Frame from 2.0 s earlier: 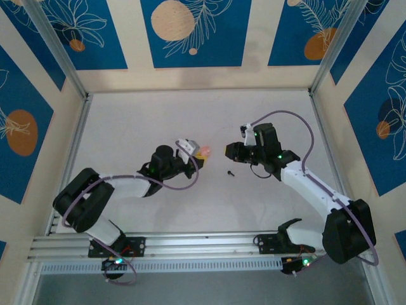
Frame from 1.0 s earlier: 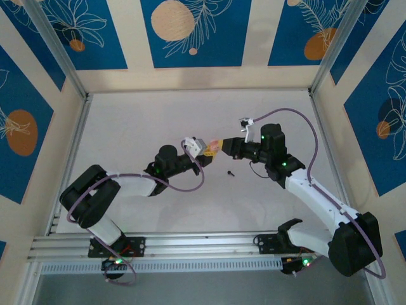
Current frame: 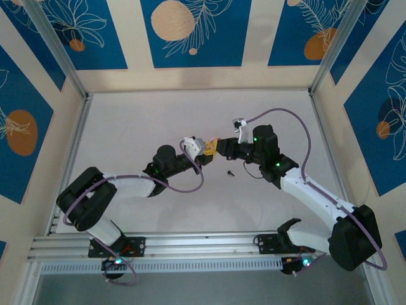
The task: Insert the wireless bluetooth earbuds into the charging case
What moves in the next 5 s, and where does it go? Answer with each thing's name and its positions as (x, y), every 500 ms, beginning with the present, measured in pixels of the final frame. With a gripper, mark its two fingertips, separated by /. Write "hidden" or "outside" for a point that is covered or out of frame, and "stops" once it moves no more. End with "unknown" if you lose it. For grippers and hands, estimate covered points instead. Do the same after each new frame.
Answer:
robot's right gripper: (214, 143)/(216, 142) (217, 143)/(219, 142) (216, 145)/(219, 144) (215, 146)/(221, 145) (214, 145)/(223, 143) (221, 141)/(228, 140) (225, 143)/(227, 143) (220, 144)/(221, 144) (215, 145)/(216, 145) (213, 146)/(214, 146) (212, 143)/(214, 142)

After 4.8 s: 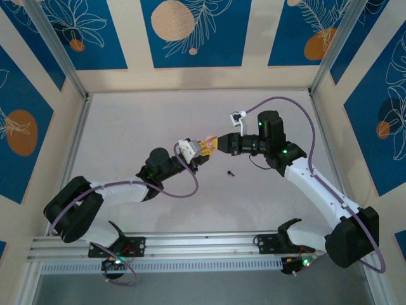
pink charging case: (211, 142) (213, 144) (214, 148) (216, 149) (216, 148) (215, 148) (211, 151) (210, 154) stops
robot's left gripper: (211, 146)/(212, 148) (212, 148)/(214, 151) (215, 153)/(216, 155) (215, 150)/(216, 153) (217, 149)/(218, 150) (214, 150)/(216, 150) (213, 152)/(215, 151) (209, 155)/(214, 154) (197, 151)/(206, 150) (173, 156)/(187, 153) (169, 164)/(184, 163)
robot's right gripper: (212, 143)/(214, 142) (216, 138)/(223, 137) (213, 141)/(218, 140) (223, 145)/(225, 143) (240, 144)/(245, 146) (240, 149)/(246, 152) (240, 147)/(245, 150) stops

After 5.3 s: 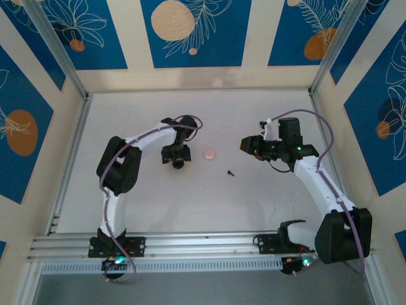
black charging case: (178, 163) (178, 164) (178, 165) hidden (193, 170) (193, 170) (194, 171) (197, 170) (201, 171) (206, 177) (202, 179)
robot's left gripper: (169, 162)/(183, 161) (172, 163)/(183, 163) (174, 162)/(183, 161) (186, 166)/(193, 168) (193, 168)/(197, 176) (194, 166)/(198, 175) (195, 167)/(198, 176) (194, 166)/(199, 177) (193, 158)/(198, 176) (198, 167)/(198, 181) (201, 175)/(200, 184)
robot's right gripper: (239, 146)/(244, 149) (239, 146)/(244, 149) (238, 147)/(243, 150) (231, 146)/(235, 149) (211, 159)/(215, 161) (199, 166)/(204, 168) (194, 168)/(199, 171) (195, 170)/(197, 171) (207, 167)/(208, 167) (209, 178)/(209, 176) (207, 180)/(206, 178)

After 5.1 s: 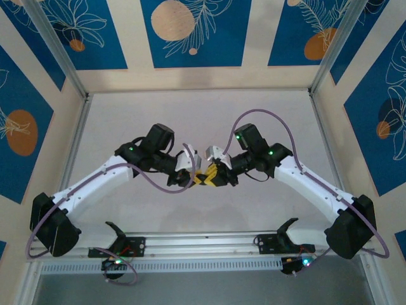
black charging case: (202, 180) (208, 172) (216, 163) (216, 163) (214, 168) (207, 174) (203, 176) (201, 175) (201, 174) (201, 172) (200, 170)
robot's left gripper: (202, 176)/(201, 183) (204, 176)/(204, 179) (213, 162)/(213, 164) (214, 160)/(213, 164) (203, 159)/(204, 174) (196, 168)/(196, 183) (197, 170)/(197, 184) (200, 172)/(199, 183) (200, 175)/(200, 180) (202, 175)/(202, 179) (201, 172)/(201, 176)
robot's right gripper: (206, 180)/(206, 178) (217, 175)/(218, 163) (220, 173)/(221, 159) (219, 168)/(219, 163) (220, 170)/(220, 165) (211, 180)/(210, 175) (208, 180)/(208, 175) (206, 179)/(206, 174) (205, 179)/(205, 169) (218, 158)/(221, 148) (229, 157)/(235, 154)

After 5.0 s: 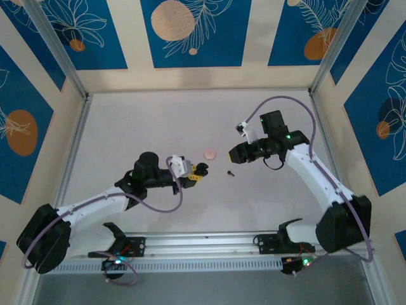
black charging case: (200, 170) (196, 168) (195, 167) (195, 167) (196, 167) (197, 164) (199, 154) (200, 150) (200, 148) stops
black earbud: (230, 173) (230, 173) (230, 173) (231, 173) (231, 172) (226, 161) (220, 146) (213, 144) (205, 146) (203, 147) (201, 147)
robot's left gripper: (201, 172)/(202, 176) (196, 171)/(197, 174) (196, 170)/(197, 174) (195, 171)/(197, 174) (195, 172)/(196, 175) (197, 168)/(198, 171) (200, 157)/(202, 160) (201, 153)/(203, 156) (201, 151)/(203, 154) stops
robot's right gripper: (229, 157)/(235, 154) (231, 171)/(238, 168) (229, 173)/(236, 169) (228, 174)/(233, 171) (229, 173)/(232, 171) (224, 156)/(226, 155) (220, 139)/(222, 139) (213, 139)/(215, 139) (206, 143)/(208, 142) (204, 143)/(206, 143) (201, 145)/(203, 145)

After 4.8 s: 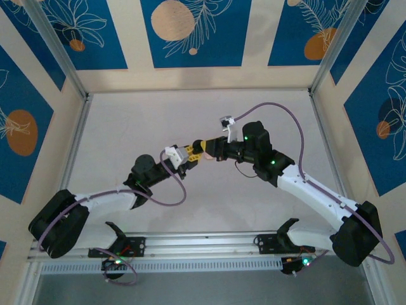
black charging case: (199, 147) (199, 147) (198, 147) (197, 145) (197, 145) (195, 145) (169, 138) (133, 140) (122, 143) stops
black earbud: (201, 147) hidden hidden (199, 147) (199, 147) (197, 147) (171, 140) hidden hidden hidden hidden
robot's left gripper: (199, 150)/(201, 153) (199, 150)/(201, 153) (198, 149)/(200, 152) (198, 148)/(200, 151) (197, 148)/(199, 151) (196, 149)/(199, 152) (172, 141)/(175, 143) (135, 143)/(137, 143) (124, 146)/(127, 146) stops
robot's right gripper: (202, 144)/(204, 143) (201, 146)/(204, 145) (200, 141)/(208, 139) (207, 139)/(213, 138) (204, 144)/(210, 144) (204, 146)/(210, 146) (201, 136)/(209, 136) (178, 145)/(186, 145) (169, 154)/(177, 154) (170, 160)/(178, 160) (170, 159)/(176, 159)

